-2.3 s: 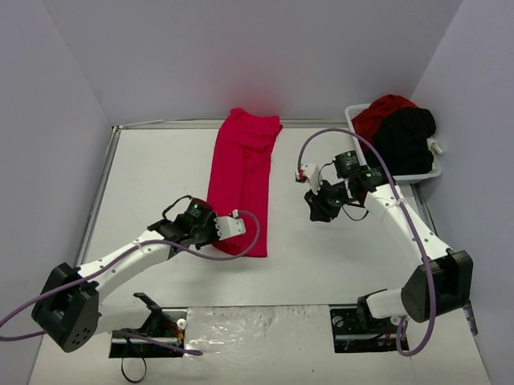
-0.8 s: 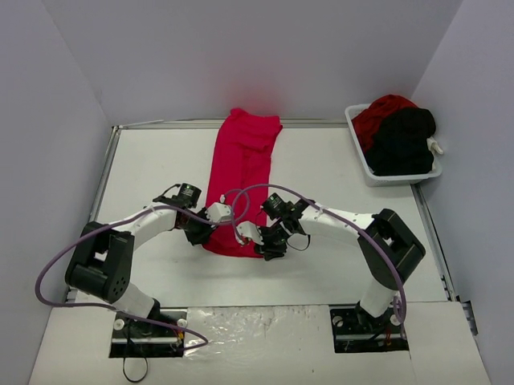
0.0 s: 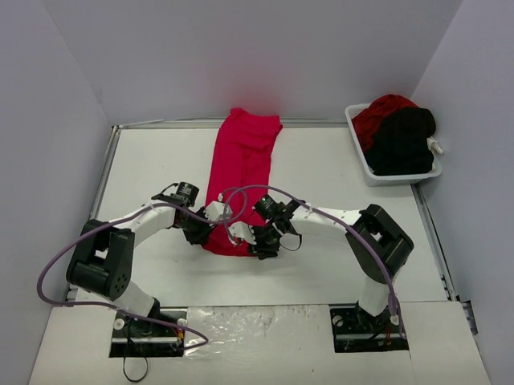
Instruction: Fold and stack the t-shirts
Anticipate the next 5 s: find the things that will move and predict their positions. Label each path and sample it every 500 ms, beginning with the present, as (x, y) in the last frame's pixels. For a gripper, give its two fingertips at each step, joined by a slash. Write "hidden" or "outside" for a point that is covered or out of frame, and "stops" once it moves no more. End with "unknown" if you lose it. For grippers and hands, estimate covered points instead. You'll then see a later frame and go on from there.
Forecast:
robot's left gripper: (205, 242)/(206, 244) (204, 243)/(205, 245) (200, 244)/(201, 246) (202, 258)/(202, 260) (204, 263)/(204, 265) (206, 248)/(206, 250) (208, 223)/(208, 226) (208, 203)/(209, 205) (213, 189)/(213, 191) (216, 187)/(217, 189) (216, 175)/(218, 181)
robot's right gripper: (260, 259)/(258, 250) (256, 251)/(256, 249) (264, 256)/(264, 254) (269, 265)/(269, 264) (273, 264)/(272, 262) (272, 249)/(271, 247) (272, 226)/(271, 224) (270, 204)/(270, 203) (271, 187)/(271, 185) (271, 191)/(271, 190) (269, 182)/(269, 175)

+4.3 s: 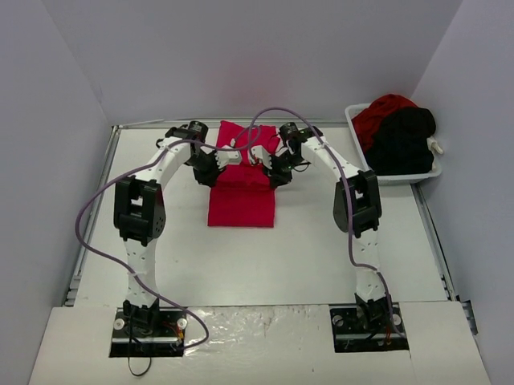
robot's left gripper: (215, 187)/(215, 188) (217, 181)/(218, 186) (206, 157)/(214, 176) (197, 188)/(208, 217) (194, 206)/(203, 235) (203, 208)/(211, 234) (207, 212)/(211, 226) (210, 222)/(211, 224) (211, 222)/(212, 224) (211, 233)/(211, 235) (211, 236)/(212, 238)
robot's right gripper: (271, 188)/(271, 187) (270, 188)/(270, 183) (271, 169)/(273, 160) (298, 204)/(309, 184) (316, 213)/(318, 210) (320, 220)/(323, 218) (320, 220)/(323, 218) (321, 221)/(323, 220) (316, 222)/(319, 220) (287, 231)/(288, 222) (278, 239)/(277, 231)

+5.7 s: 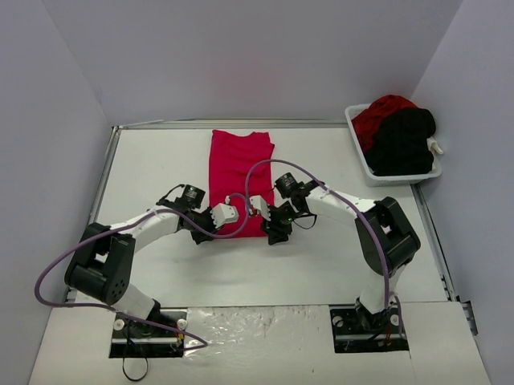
crimson t-shirt: (240, 185) (240, 185) (240, 185) (240, 185) (249, 194) (251, 208) (251, 210) (251, 205) (253, 201) (255, 194) (255, 188)
robot's left gripper: (211, 237)/(212, 239) (211, 237)/(212, 239) (212, 237)/(212, 239) (213, 238)/(214, 240) (213, 241)/(213, 243) (212, 252)/(211, 254) (210, 247)/(210, 249) (213, 219)/(213, 222) (216, 194)/(216, 196) (220, 176)/(220, 178) (218, 181)/(219, 188)
robot's right gripper: (269, 243)/(268, 235) (269, 240)/(269, 231) (270, 237)/(270, 228) (270, 229)/(271, 228) (277, 242)/(277, 241) (284, 254)/(283, 252) (283, 244)/(283, 242) (286, 213)/(286, 211) (283, 189)/(283, 187) (281, 173)/(281, 171) (275, 174)/(276, 169)

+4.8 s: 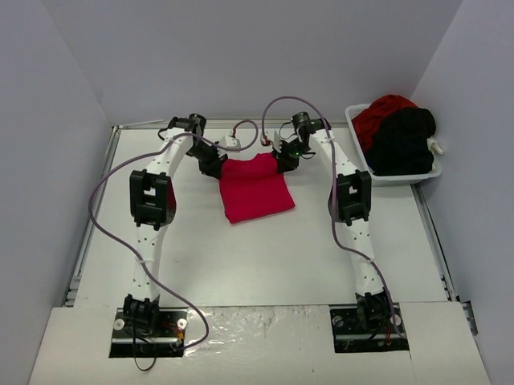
crimson t-shirt: (255, 188) (255, 188) (255, 188) (255, 188) (256, 188) (260, 187) (258, 186) (231, 178) (189, 171) (161, 170) (147, 167)
robot's left gripper: (220, 178)/(221, 179) (213, 177)/(217, 190) (194, 162)/(212, 175) (213, 193)/(230, 187) (221, 193)/(235, 183) (231, 195)/(238, 191) (234, 194)/(235, 193) (209, 175)/(210, 174) (162, 169)/(164, 169) (130, 172)/(132, 172) (119, 165)/(121, 165)
robot's right gripper: (278, 173)/(278, 171) (275, 172)/(278, 161) (268, 157)/(281, 130) (306, 217)/(317, 196) (330, 202)/(346, 185) (329, 203)/(345, 187) (329, 206)/(344, 190) (329, 207)/(344, 191) (328, 208)/(344, 193) (334, 208)/(350, 193) (337, 208)/(353, 194)

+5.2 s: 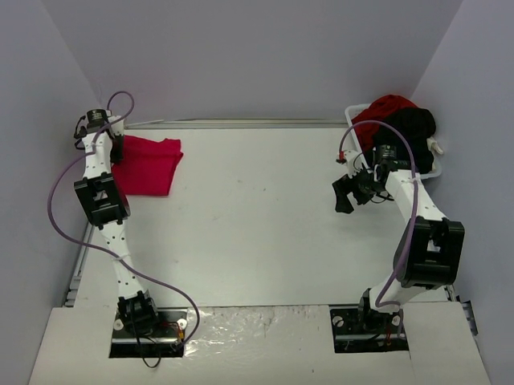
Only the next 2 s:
robot's left gripper: (117, 163)/(119, 164) (116, 164)/(118, 164) (113, 165)/(115, 165) (100, 166)/(124, 162) (68, 134)/(98, 130)

